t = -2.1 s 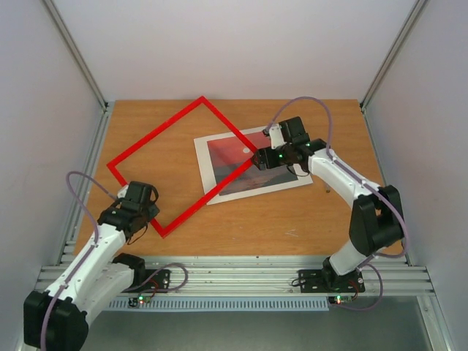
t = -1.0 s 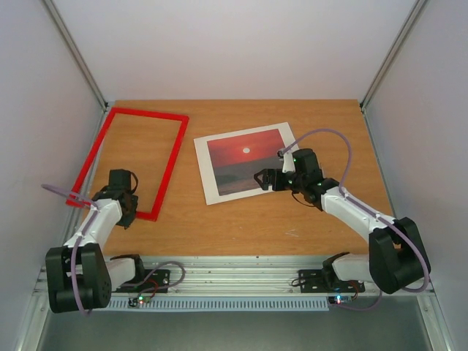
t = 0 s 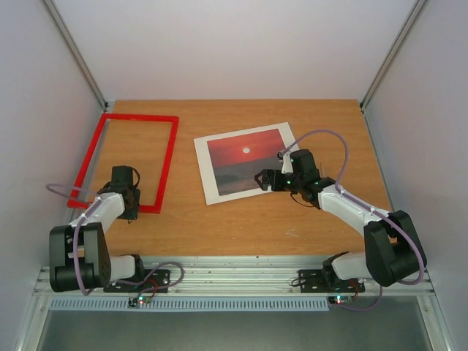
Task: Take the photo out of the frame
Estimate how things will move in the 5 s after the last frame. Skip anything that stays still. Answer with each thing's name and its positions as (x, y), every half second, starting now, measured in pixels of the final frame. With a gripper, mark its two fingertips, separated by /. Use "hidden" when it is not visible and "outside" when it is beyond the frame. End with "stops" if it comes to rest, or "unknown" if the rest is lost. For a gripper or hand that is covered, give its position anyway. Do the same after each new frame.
sunset photo: (250, 162) (250, 162) (250, 162) (250, 162) (250, 162) (252, 165) (249, 175) (246, 181) stops
white mat border: (250, 162) (250, 162) (250, 162) (250, 162) (250, 162) (252, 165) (249, 175) (246, 181) stops
robot's left gripper: (129, 212)/(131, 198) (124, 208)/(133, 185) (156, 188)/(176, 172) (191, 181)/(214, 173) (199, 182)/(222, 176) (202, 182)/(225, 177) (198, 190)/(220, 184) (194, 199)/(217, 194) (190, 205)/(214, 203) (204, 202)/(229, 211) (225, 201)/(247, 216)
robot's right gripper: (255, 183)/(274, 173) (257, 183)/(276, 174) (271, 168)/(292, 161) (290, 156)/(311, 155) (290, 164)/(310, 164) (287, 172)/(307, 173) (285, 185)/(305, 186) (284, 193)/(304, 193) (285, 198)/(307, 199) (283, 202)/(304, 202) (285, 203)/(306, 203)

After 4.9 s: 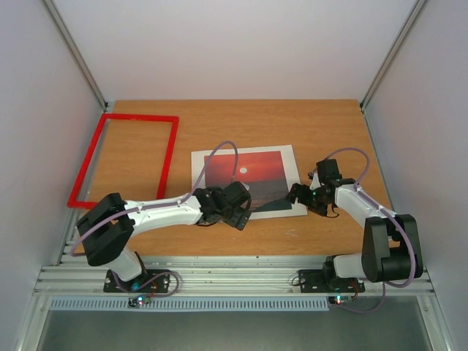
white mat border: (246, 183) (244, 182) (244, 182) (243, 182) (243, 181) (243, 181) (242, 181) (242, 181) (241, 180) (236, 179) (235, 179)
robot's left gripper: (224, 202)/(247, 216) (237, 201)/(258, 217) (242, 201)/(262, 219) (243, 206)/(261, 224) (245, 206)/(263, 225) (242, 204)/(261, 221) (236, 200)/(256, 215) (235, 200)/(256, 215) (235, 200)/(256, 215) (237, 201)/(258, 215) (243, 202)/(263, 218)
robot's right gripper: (285, 203)/(307, 203) (281, 204)/(302, 204) (281, 203)/(302, 202) (281, 206)/(302, 206) (277, 204)/(297, 204) (281, 205)/(302, 205) (281, 207)/(302, 207) (279, 208)/(299, 207) (277, 207)/(297, 206) (274, 204)/(294, 203) (273, 201)/(291, 201)

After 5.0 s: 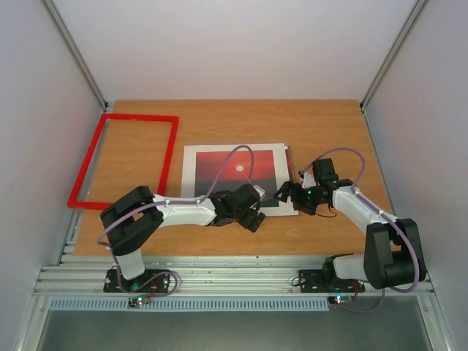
white mat border: (235, 179) (235, 178) (234, 178) (234, 178) (233, 178) (230, 178) (227, 178) stops

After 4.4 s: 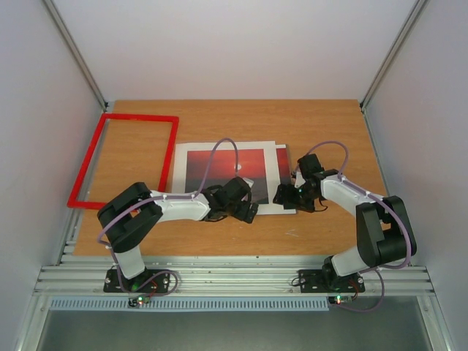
sunset photo: (239, 180) (239, 180) (238, 179) (238, 179) (238, 179) (238, 179) (238, 178) (238, 178) (238, 178) (255, 176) (279, 172)
robot's left gripper: (236, 199)/(258, 211) (235, 199)/(257, 211) (235, 200)/(256, 211) (235, 200)/(256, 211) (235, 200)/(257, 211) (235, 201)/(257, 212) (235, 201)/(257, 213) (235, 202)/(256, 213) (234, 202)/(256, 213) (232, 195)/(255, 205) (217, 188)/(242, 197)
robot's right gripper: (273, 206)/(293, 203) (273, 202)/(290, 202) (280, 199)/(291, 202) (281, 198)/(289, 202) (281, 196)/(286, 199) (280, 190)/(283, 193) (279, 183)/(281, 185) (279, 180)/(280, 181) (280, 180)/(281, 180) (288, 165)/(289, 165) (303, 152)/(304, 152)

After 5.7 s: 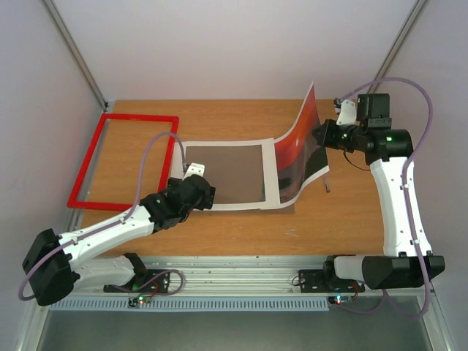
sunset photo: (300, 155) (288, 141) (256, 135) (236, 155) (233, 171) (237, 177) stops
robot's left gripper: (183, 179)/(211, 186) (171, 180)/(199, 183) (168, 181)/(196, 183) (166, 182)/(195, 183) (166, 183)/(194, 184) (166, 184)/(194, 184) (165, 184)/(193, 184) (154, 187)/(180, 180) (130, 173)/(156, 166) (114, 174)/(145, 170) (111, 175)/(143, 171)
robot's right gripper: (312, 132)/(312, 132) (300, 119)/(300, 119) (264, 116)/(264, 116) (250, 128)/(250, 128) (268, 154)/(268, 154) (277, 166)/(278, 166) (284, 169)/(288, 171) (291, 166)/(303, 170) (305, 158)/(329, 153) (308, 166)/(334, 160) (308, 165)/(335, 158)

